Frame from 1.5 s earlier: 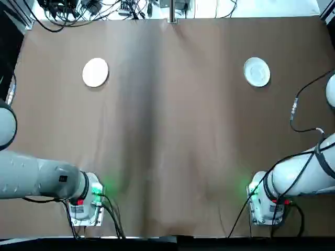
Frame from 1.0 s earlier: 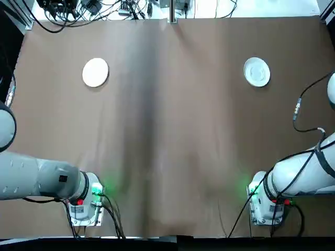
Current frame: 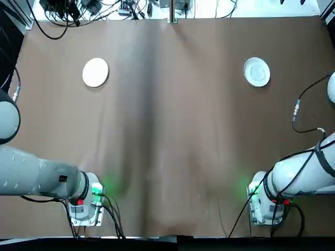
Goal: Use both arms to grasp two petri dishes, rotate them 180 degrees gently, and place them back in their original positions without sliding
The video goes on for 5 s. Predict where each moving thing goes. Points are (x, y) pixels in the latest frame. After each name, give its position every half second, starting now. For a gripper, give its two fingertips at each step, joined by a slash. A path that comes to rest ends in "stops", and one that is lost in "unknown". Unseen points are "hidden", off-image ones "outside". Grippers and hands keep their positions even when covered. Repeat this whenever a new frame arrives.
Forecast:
left gripper: (78, 26)/(73, 21) (81, 33)/(77, 28) (84, 40)/(81, 35) (86, 50)/(84, 45) (88, 62)/(87, 56) (90, 72)/(88, 65) (92, 77)/(90, 69) (93, 82)/(91, 73) (94, 83)/(93, 74) (96, 84)/(94, 74) (96, 85)/(95, 75)
right gripper: (282, 4)/(302, 5) (280, 5)/(300, 5) (279, 5)/(299, 6) (278, 6)/(298, 7) (278, 7)/(297, 8) (274, 12)/(292, 15) (273, 16)/(289, 25) (269, 22)/(282, 35) (268, 31)/(277, 46) (266, 41)/(273, 55) (261, 49)/(267, 63)

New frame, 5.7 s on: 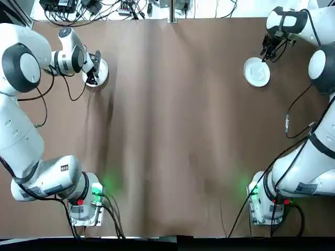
clear petri dish: (257, 72) (257, 72) (257, 72) (257, 72) (257, 72) (257, 72) (259, 68) (263, 59) (268, 51) (271, 45) (275, 39)
clear petri dish: (95, 74) (95, 74) (95, 74) (94, 73) (92, 70) (90, 67) (91, 65) (93, 63) (94, 64) (95, 67) (95, 70)
left gripper: (96, 85)/(95, 75) (97, 82)/(95, 75) (96, 80)/(95, 76) (96, 78)/(95, 74) (94, 75)/(93, 71) (94, 72)/(95, 66) (97, 69)/(99, 63) (99, 64)/(101, 61) (98, 63)/(101, 61) (97, 65)/(100, 64) (96, 68)/(100, 67)
right gripper: (261, 54)/(263, 62) (260, 57)/(261, 62) (258, 61)/(259, 66) (257, 63)/(258, 68) (256, 64)/(257, 69) (256, 64)/(256, 68) (257, 60)/(257, 63) (259, 51)/(260, 54) (263, 43)/(262, 46) (265, 37)/(265, 41) (268, 32)/(267, 36)

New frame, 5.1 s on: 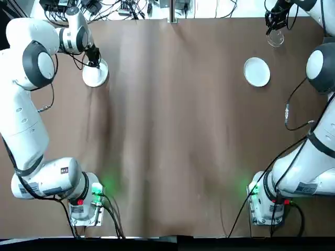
clear petri dish: (275, 38) (273, 39) (270, 41) (267, 44) (265, 48) (263, 52) (262, 54) (261, 58) (260, 63) (258, 68) (258, 71)
left gripper: (96, 68)/(99, 67) (94, 70)/(100, 62) (92, 67)/(101, 57) (89, 58)/(102, 50) (87, 45)/(103, 41) (83, 32)/(101, 32) (79, 22)/(96, 23) (71, 17)/(89, 16) (60, 12)/(79, 11) (52, 14)/(72, 14) (56, 21)/(76, 21)
right gripper: (269, 31)/(267, 35) (267, 33)/(265, 37) (264, 37)/(262, 40) (262, 43)/(260, 46) (262, 49)/(261, 53) (262, 53)/(261, 57) (263, 56)/(261, 60) (263, 61)/(261, 65) (262, 66)/(260, 70) (262, 70)/(260, 74) (260, 71)/(260, 78)

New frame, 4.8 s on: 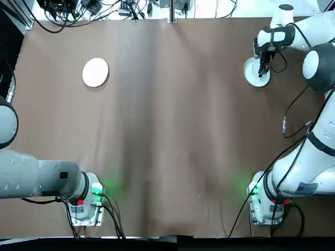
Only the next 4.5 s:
left gripper: (54, 18)/(75, 18) (58, 25)/(78, 25) (60, 27)/(79, 27) (60, 25)/(80, 26) (61, 23)/(81, 24) (61, 21)/(81, 22) stops
right gripper: (261, 72)/(260, 77) (261, 65)/(262, 73) (267, 40)/(266, 45) (262, 28)/(268, 30) (262, 17)/(278, 17) (270, 6)/(288, 9) (276, 0)/(296, 5) (279, 0)/(299, 5) (283, 1)/(303, 5) (288, 4)/(308, 3)

